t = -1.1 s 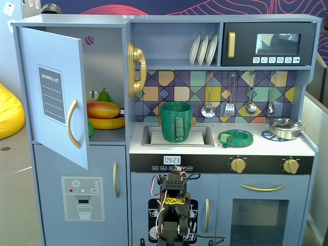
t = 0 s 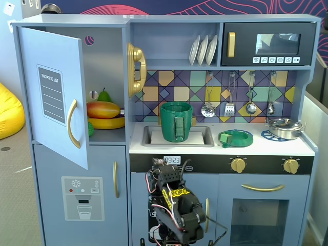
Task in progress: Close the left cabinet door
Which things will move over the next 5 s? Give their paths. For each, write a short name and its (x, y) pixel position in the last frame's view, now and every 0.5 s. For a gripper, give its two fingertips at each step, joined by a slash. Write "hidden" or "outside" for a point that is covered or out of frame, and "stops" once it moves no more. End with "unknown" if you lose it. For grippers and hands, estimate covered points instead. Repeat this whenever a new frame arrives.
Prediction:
blue cabinet door with shopping list: (55, 94) (55, 94) (55, 94) (55, 94) (55, 94) (57, 94) (66, 90) (73, 85) stops
gripper: (164, 218)/(163, 218) (133, 180)/(132, 180) (108, 133)/(108, 133) (85, 116)/(85, 116) (60, 120)/(60, 120) (62, 112)/(62, 113) (85, 102)/(85, 103) (109, 92)/(109, 92) (117, 92)/(117, 92) (148, 126)/(148, 126) (172, 160)/(172, 160)

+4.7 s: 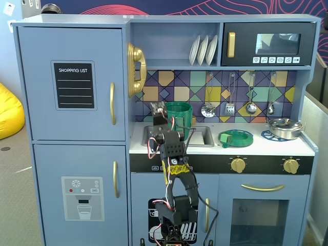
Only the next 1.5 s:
gripper: (159, 140)/(159, 140) (176, 172)/(176, 172) (183, 194)/(183, 194) (184, 227)/(183, 227)

